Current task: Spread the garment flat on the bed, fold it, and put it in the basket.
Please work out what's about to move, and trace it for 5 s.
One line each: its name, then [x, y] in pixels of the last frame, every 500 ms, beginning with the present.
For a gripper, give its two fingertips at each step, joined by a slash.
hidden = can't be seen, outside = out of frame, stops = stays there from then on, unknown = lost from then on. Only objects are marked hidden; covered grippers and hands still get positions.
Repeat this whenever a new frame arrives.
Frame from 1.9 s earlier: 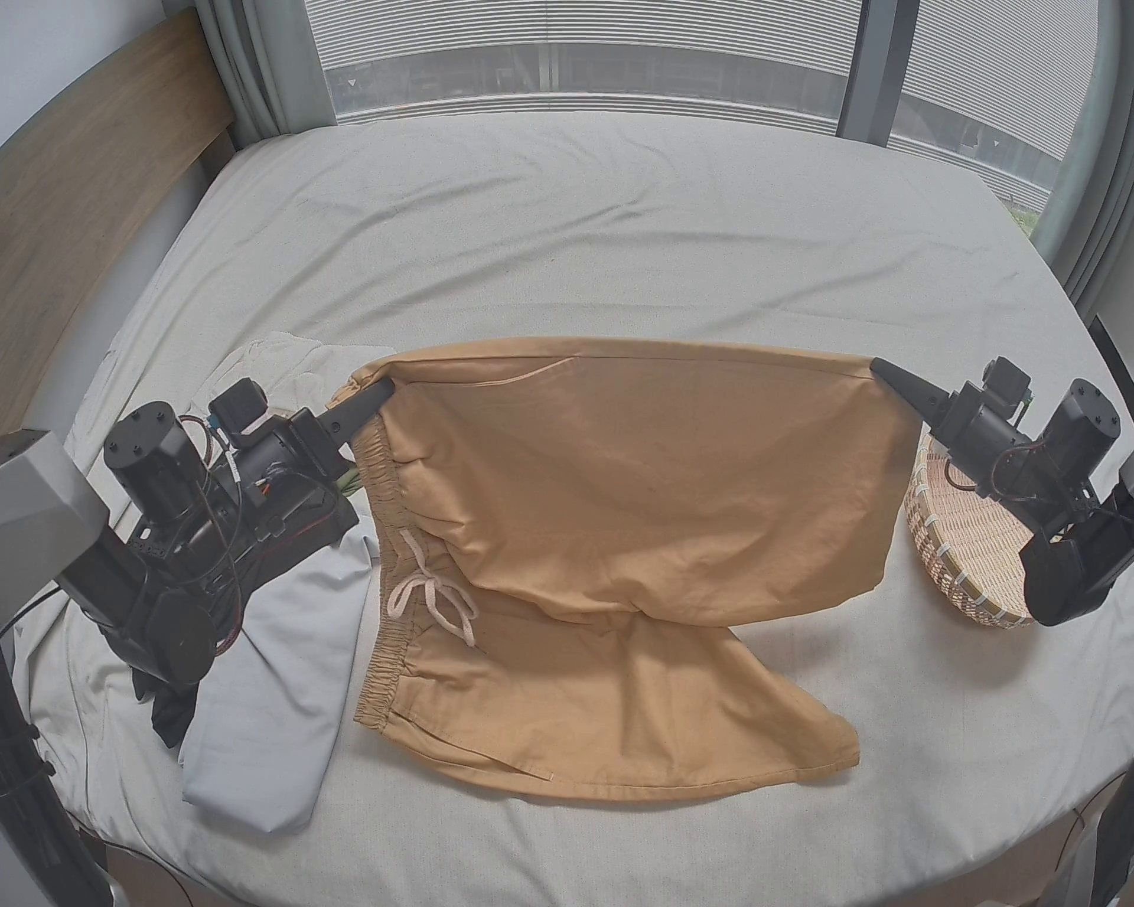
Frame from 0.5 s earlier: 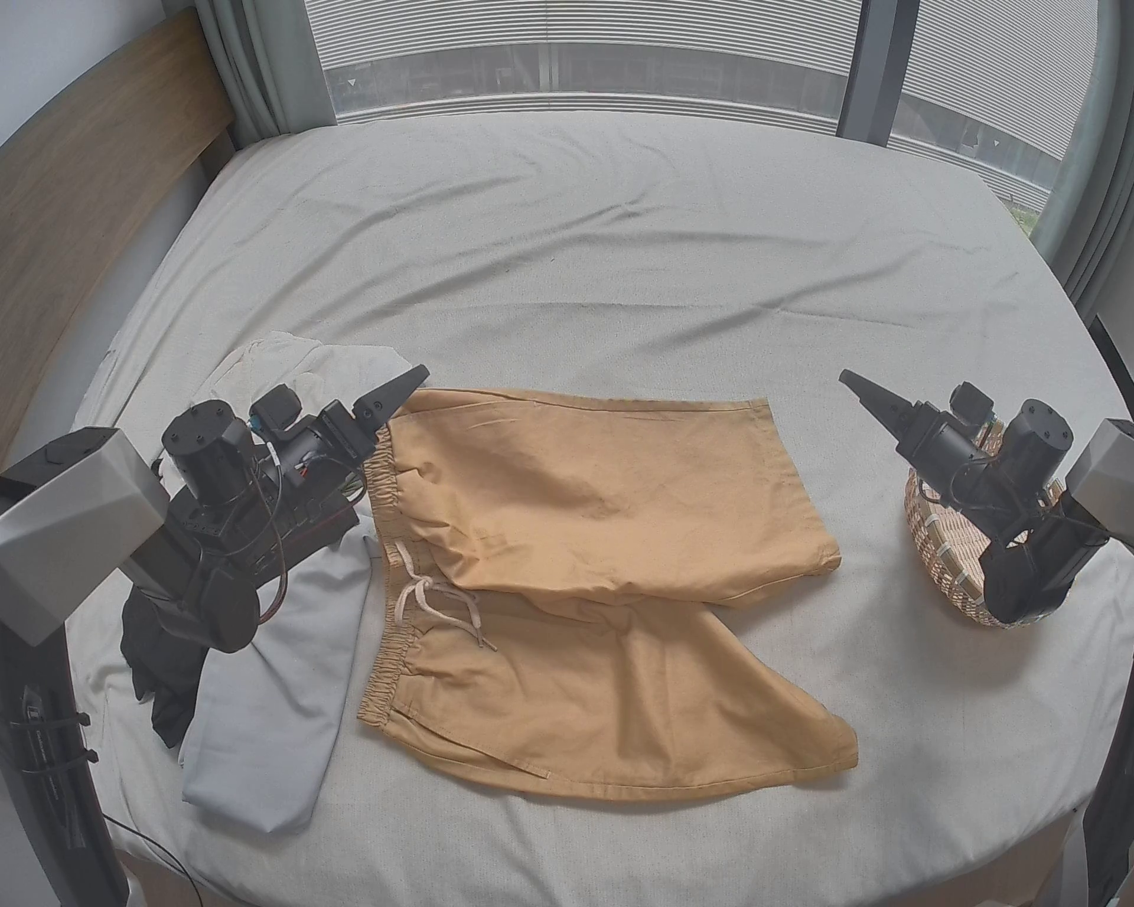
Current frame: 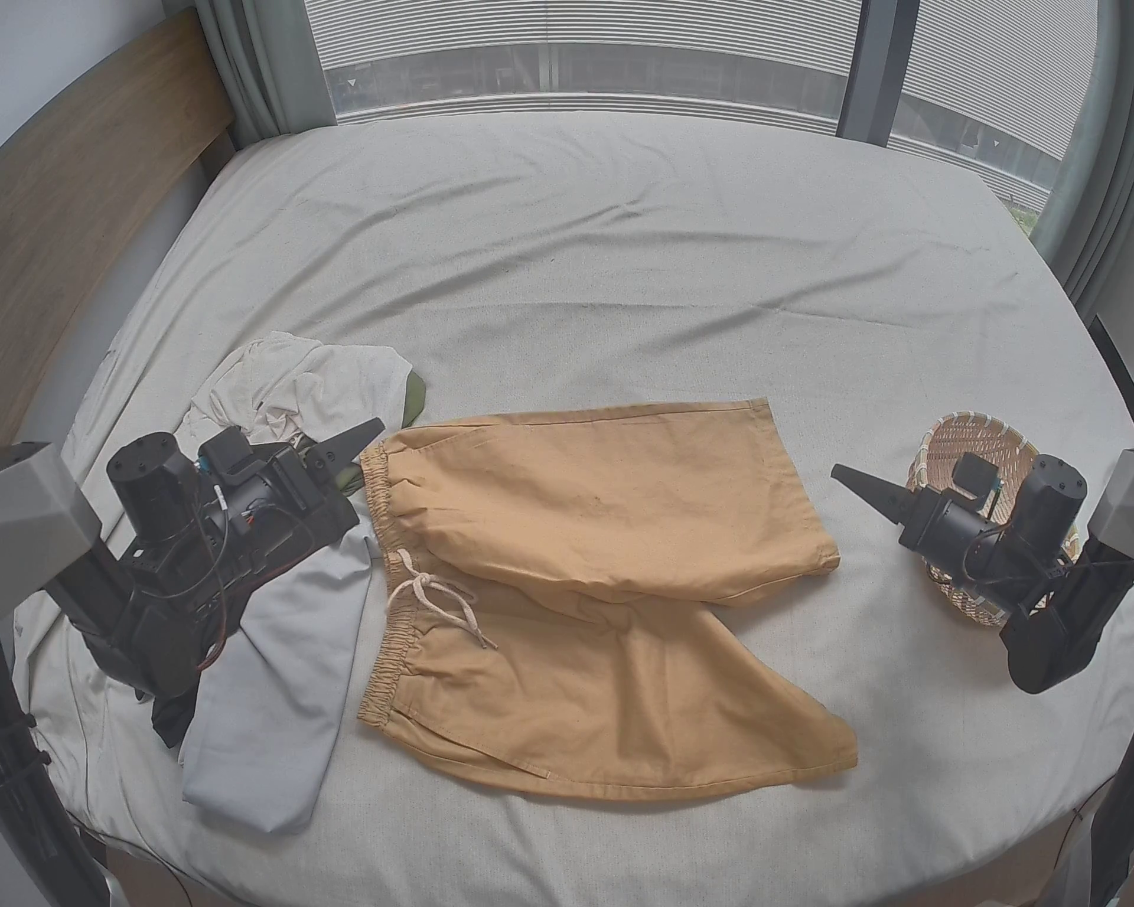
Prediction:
robot's left gripper: [333, 462]/[372, 429] [339, 477]/[380, 454] [374, 506]/[422, 492] [382, 512]/[430, 500] [385, 520]/[435, 511] [388, 528]/[439, 519] [392, 531]/[442, 523] stops
robot's right gripper: [837, 473]/[863, 486] [819, 590]/[848, 583] [807, 654]/[839, 647] [804, 712]/[837, 707] [786, 747]/[820, 738] [784, 690]/[807, 697] [777, 665]/[802, 676] [769, 670]/[796, 687] [763, 657]/[782, 681] [763, 632]/[775, 664] [761, 638]/[768, 652]

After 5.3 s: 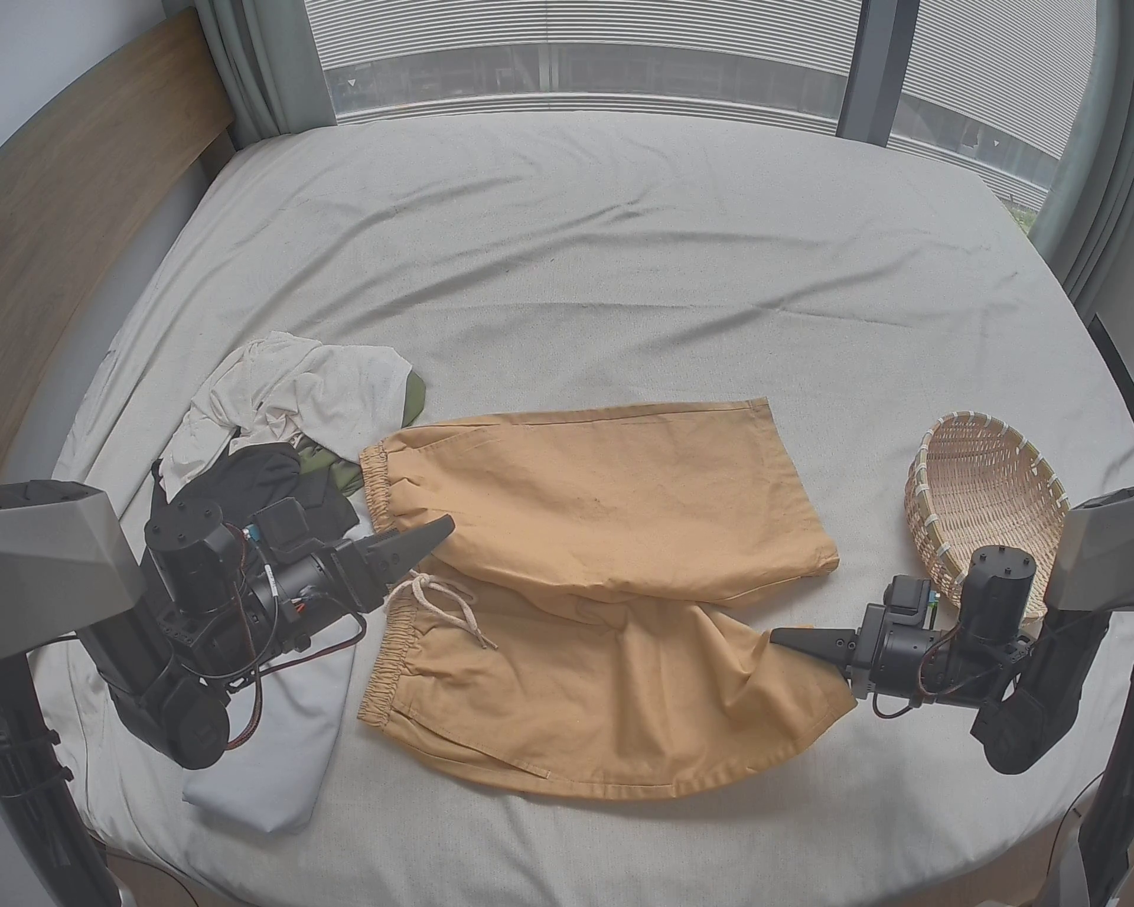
robot's right gripper: [776, 628]/[777, 630] [750, 649]/[750, 650] [730, 657]/[731, 657] [659, 696]/[661, 696] [618, 703]/[642, 699] [631, 684]/[673, 679] [676, 712]/[722, 708] [730, 686]/[776, 694] [732, 660]/[773, 679] [729, 667]/[764, 689] [747, 683]/[749, 685]

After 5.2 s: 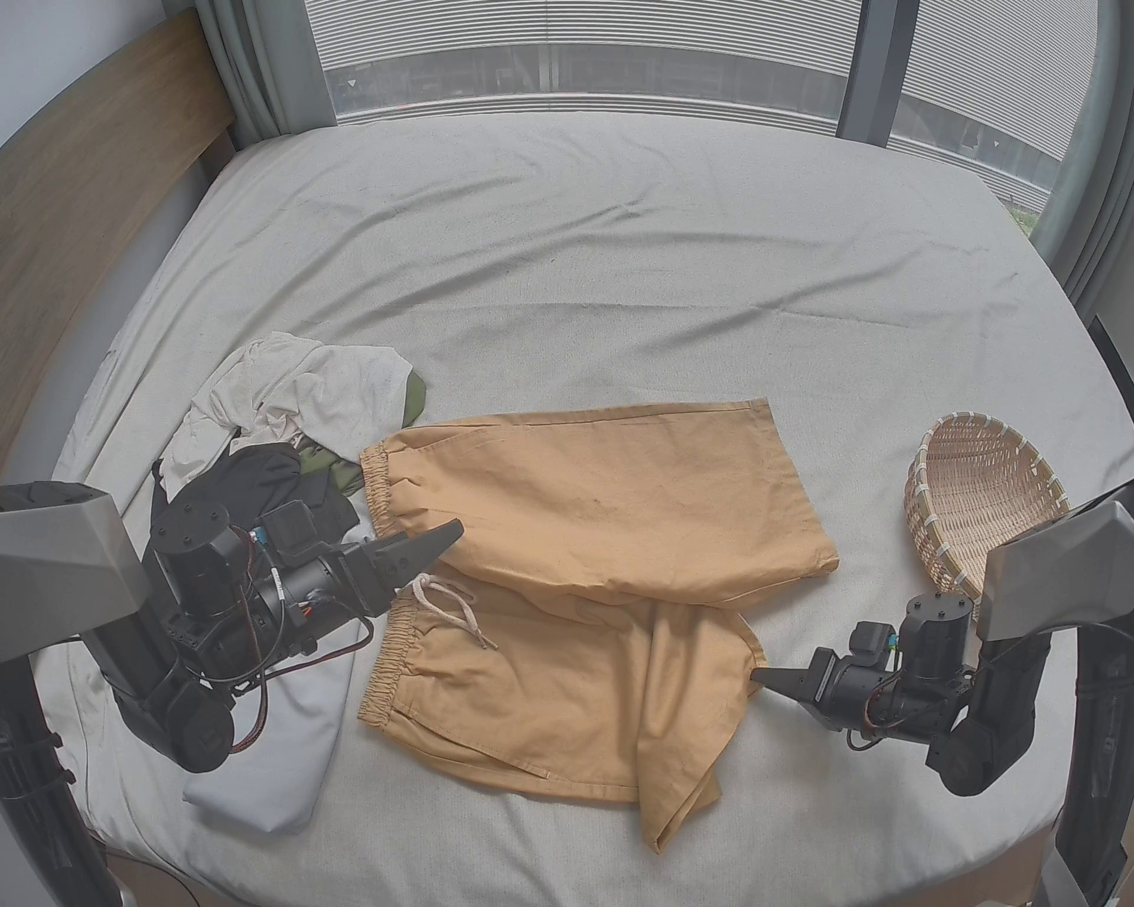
tan drawstring shorts: [583, 601] [592, 602] [597, 602] [600, 601] stops
robot's left gripper: [405, 534]/[457, 527] [405, 535]/[457, 528] [406, 536]/[458, 529] [406, 538]/[458, 531] [406, 539]/[458, 532] [406, 538]/[458, 531] [405, 538]/[457, 530] [404, 534]/[456, 527] [404, 533]/[457, 529] [393, 601]/[447, 595] [359, 698]/[413, 690]
robot's right gripper: [759, 665]/[761, 667] [812, 601]/[813, 603] [826, 585]/[828, 587] [837, 567]/[839, 569] [837, 558]/[845, 565] [819, 578]/[854, 603] [790, 669]/[834, 681] [769, 732]/[813, 735] [797, 704]/[835, 714] [856, 667]/[893, 680] [856, 668]/[895, 681]

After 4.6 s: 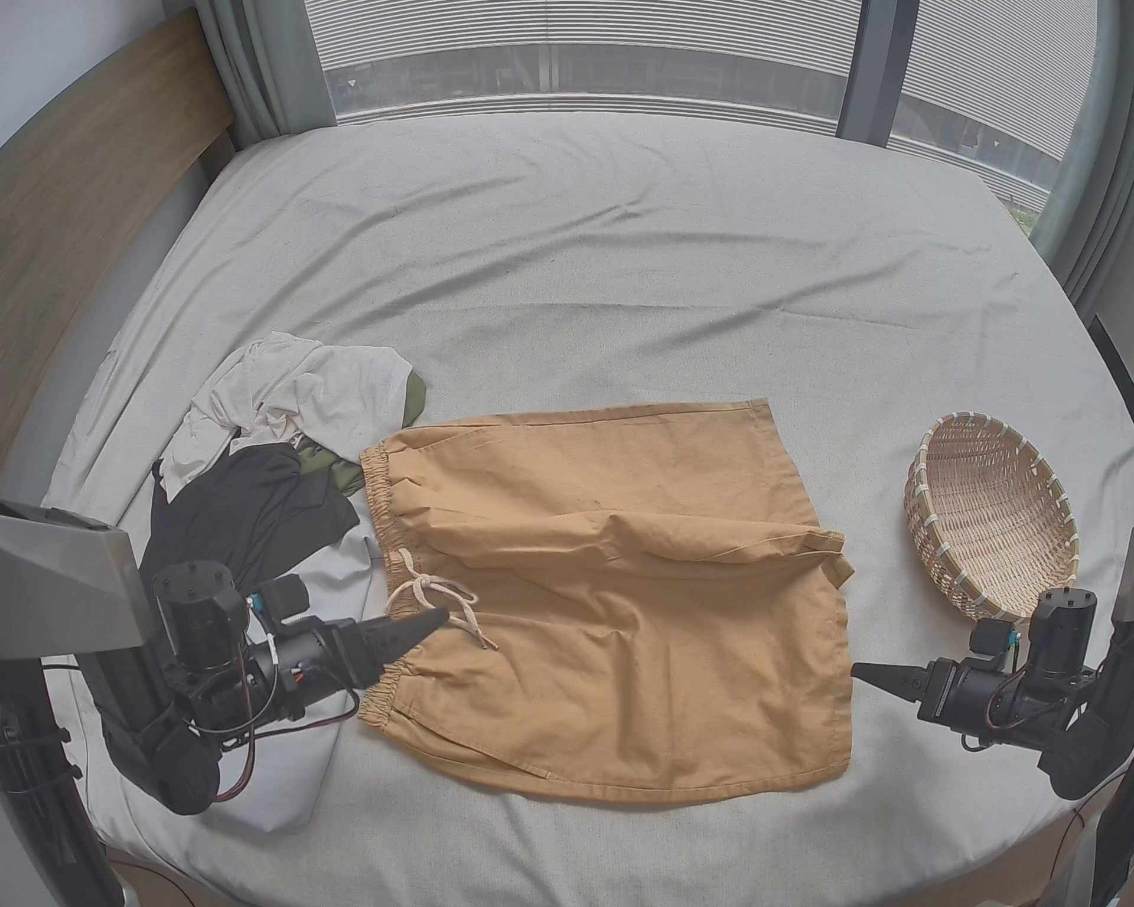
tan drawstring shorts: [608, 602] [608, 602] [608, 602] [608, 602] [608, 602] [608, 602] [608, 608] [608, 613] [608, 618] stops
robot's left gripper: [387, 630]/[441, 624] [356, 704]/[410, 695] [350, 720]/[404, 707] [381, 704]/[386, 703] [382, 702]/[386, 701] [383, 699]/[387, 698] [382, 696]/[386, 695] [373, 723]/[377, 722] [363, 742]/[367, 741] [365, 763]/[369, 763] [358, 762]/[361, 762]
robot's right gripper: [857, 665]/[895, 679] [856, 668]/[894, 681] [854, 671]/[892, 684] [852, 678]/[891, 692] [836, 755]/[884, 753] [805, 753]/[855, 744] [818, 756]/[826, 755] [827, 776]/[830, 775] [832, 789]/[835, 788] [831, 814]/[835, 813] [831, 814]/[835, 813]

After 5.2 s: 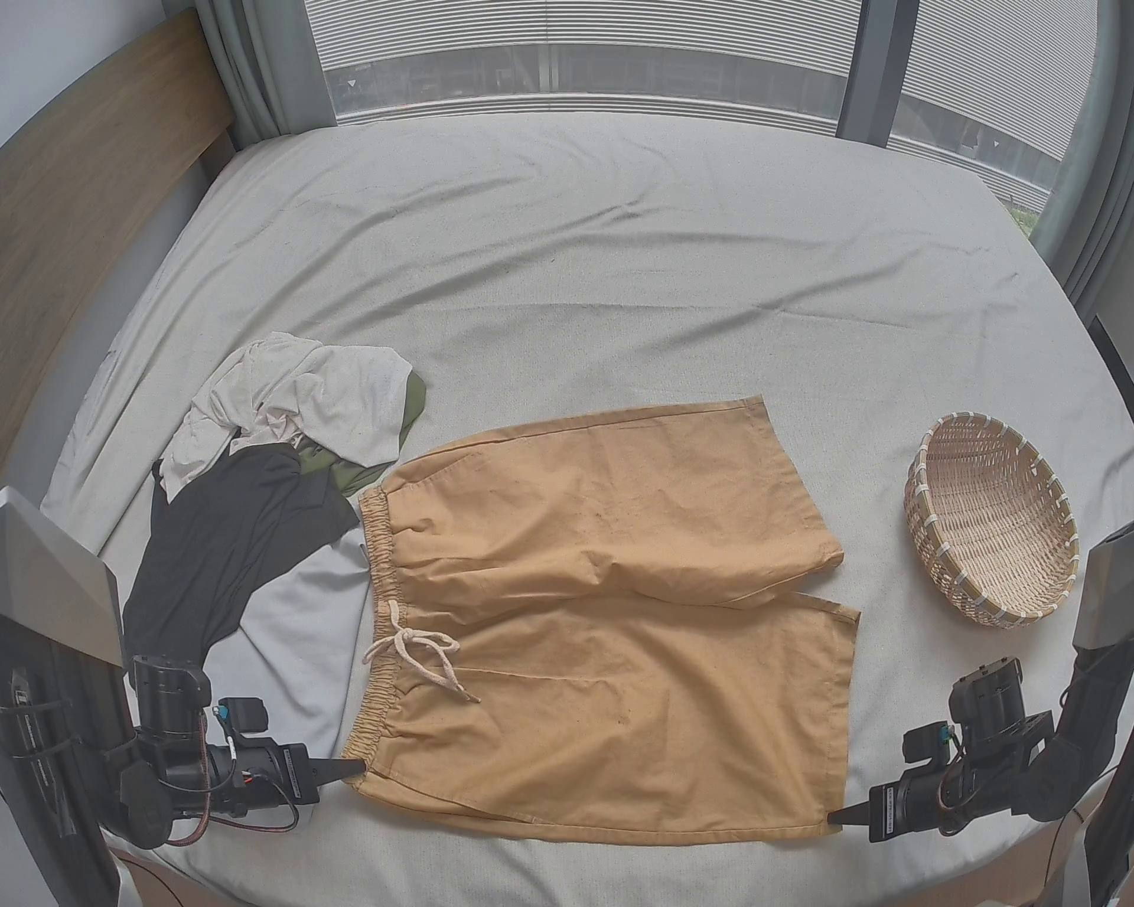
tan drawstring shorts: [608, 629] [607, 627] [604, 618] [606, 624] [606, 627] [606, 629] [606, 629] [606, 627] [606, 625] [606, 615] [606, 588]
robot's left gripper: [358, 768]/[362, 768] [357, 758]/[360, 758] [343, 695]/[346, 695] [350, 657]/[353, 657] [356, 687]/[359, 687] [359, 696]/[363, 696] [361, 698]/[364, 698] [361, 699]/[364, 699] [361, 698]/[364, 698] [361, 684]/[364, 684] [358, 639]/[361, 639]
robot's right gripper: [830, 816]/[834, 815] [828, 812]/[831, 811] [836, 712]/[839, 712] [838, 684]/[841, 683] [810, 813]/[870, 798] [791, 833]/[854, 813] [783, 837]/[838, 817] [810, 828]/[814, 827] [821, 785]/[824, 784] [840, 744]/[843, 743] [848, 661]/[850, 661]

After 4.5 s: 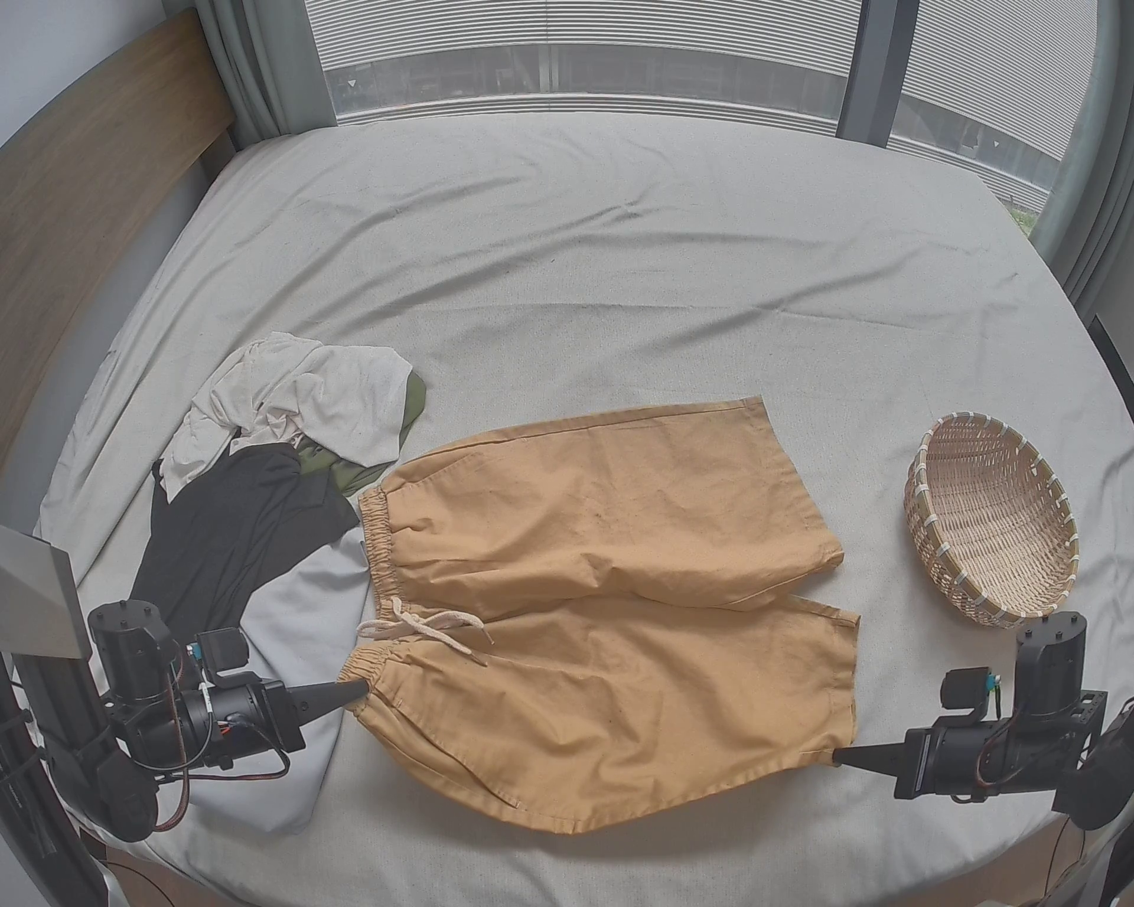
tan drawstring shorts: [606, 615] [606, 588] [608, 567] [611, 550] [613, 535] [614, 524] [620, 514] [620, 506] stops
robot's left gripper: [361, 684]/[364, 684] [358, 639]/[361, 639] [345, 580]/[347, 579] [342, 564]/[344, 563] [337, 556]/[338, 555] [333, 550]/[334, 548] [342, 568]/[344, 566] [342, 565]/[344, 563] [342, 565]/[344, 563] [341, 555]/[343, 553] [346, 519]/[348, 516]
robot's right gripper: [840, 744]/[843, 743] [848, 661]/[850, 661] [848, 559]/[850, 560] [845, 488]/[846, 490] [850, 466]/[851, 468] [849, 408]/[851, 410] [857, 386]/[858, 389] [841, 362]/[843, 365] [842, 338]/[844, 341] [835, 355]/[837, 357] [808, 349]/[809, 352]

